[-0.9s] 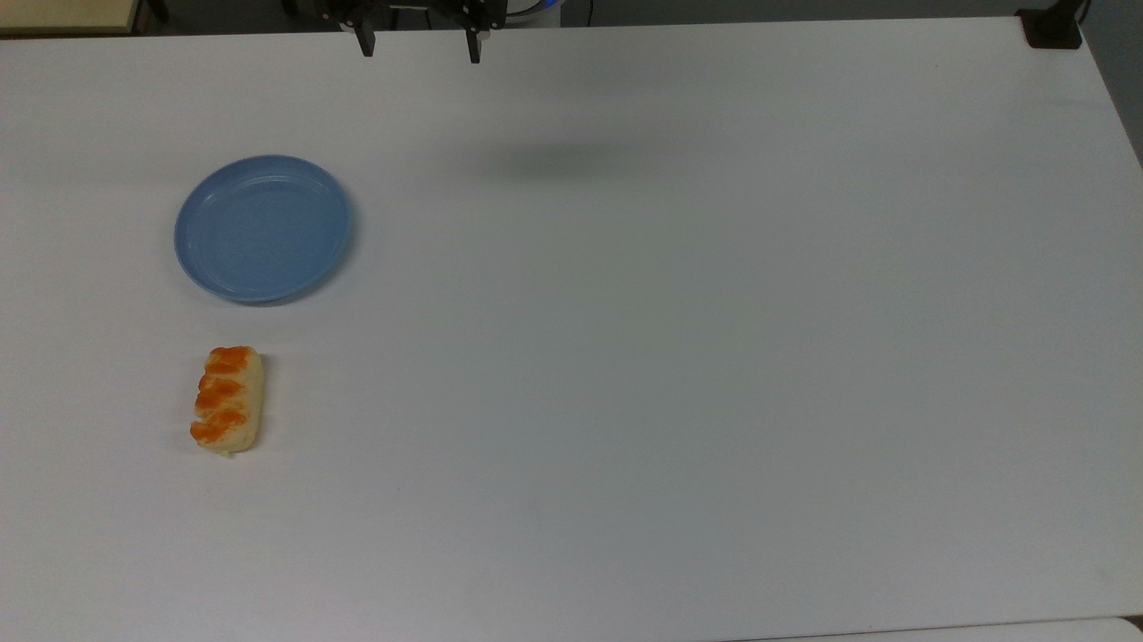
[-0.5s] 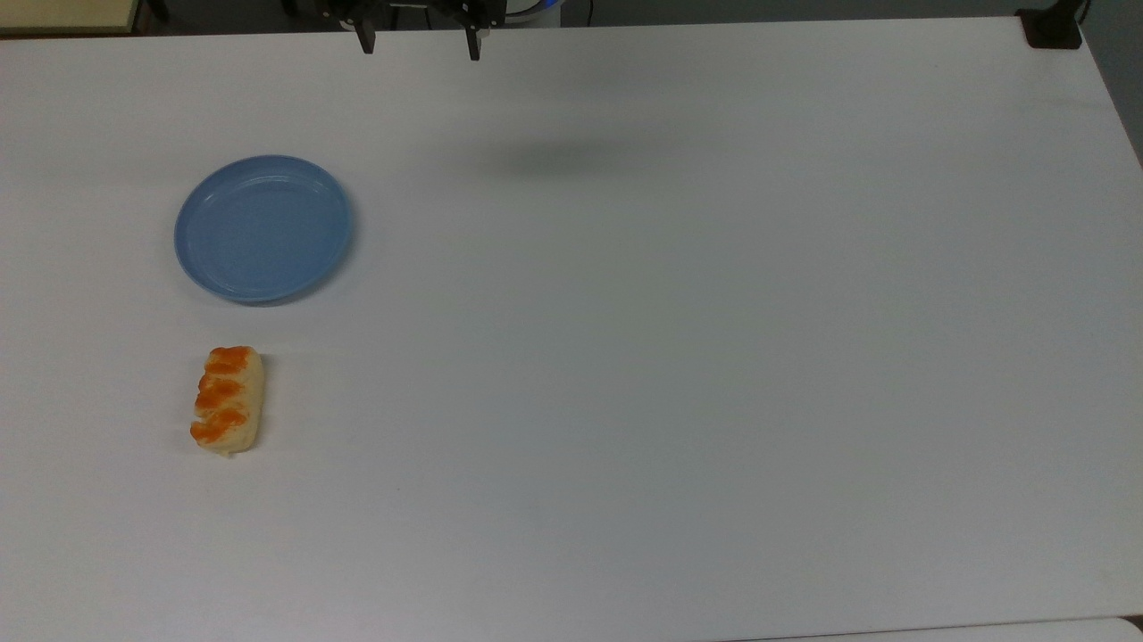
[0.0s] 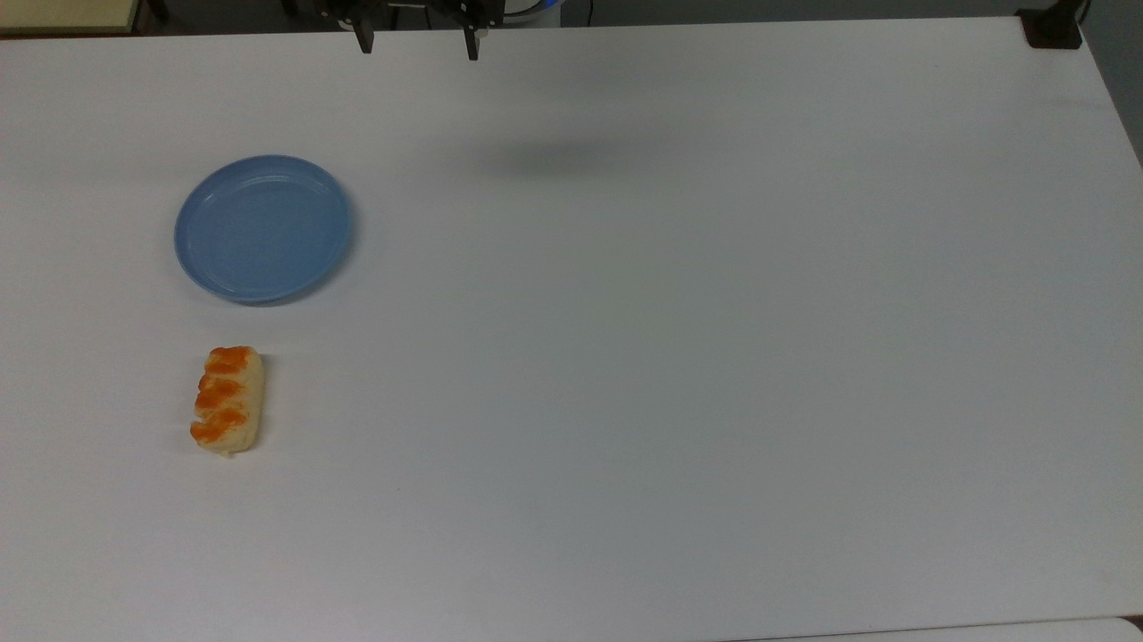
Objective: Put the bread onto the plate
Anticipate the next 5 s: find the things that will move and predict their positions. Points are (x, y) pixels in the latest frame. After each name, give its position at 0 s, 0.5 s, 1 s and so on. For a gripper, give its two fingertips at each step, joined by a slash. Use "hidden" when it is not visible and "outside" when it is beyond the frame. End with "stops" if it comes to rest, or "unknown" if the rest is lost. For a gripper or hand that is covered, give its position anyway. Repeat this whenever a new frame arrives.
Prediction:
toasted bread roll: (229, 401) (229, 401) (229, 401) (229, 401) (230, 401) (230, 401) (223, 399) (221, 318) (269, 216) (286, 217) (298, 218)
gripper: (372, 45)/(469, 51) (348, 69)/(446, 78) (268, 228)/(360, 247) (237, 343)/(321, 363) (190, 379)/(273, 401) (192, 382)/(273, 402) (211, 396)/(245, 403) (201, 298)/(239, 302) (251, 208)/(297, 208) (240, 189)/(320, 190) (285, 68)/(382, 68)

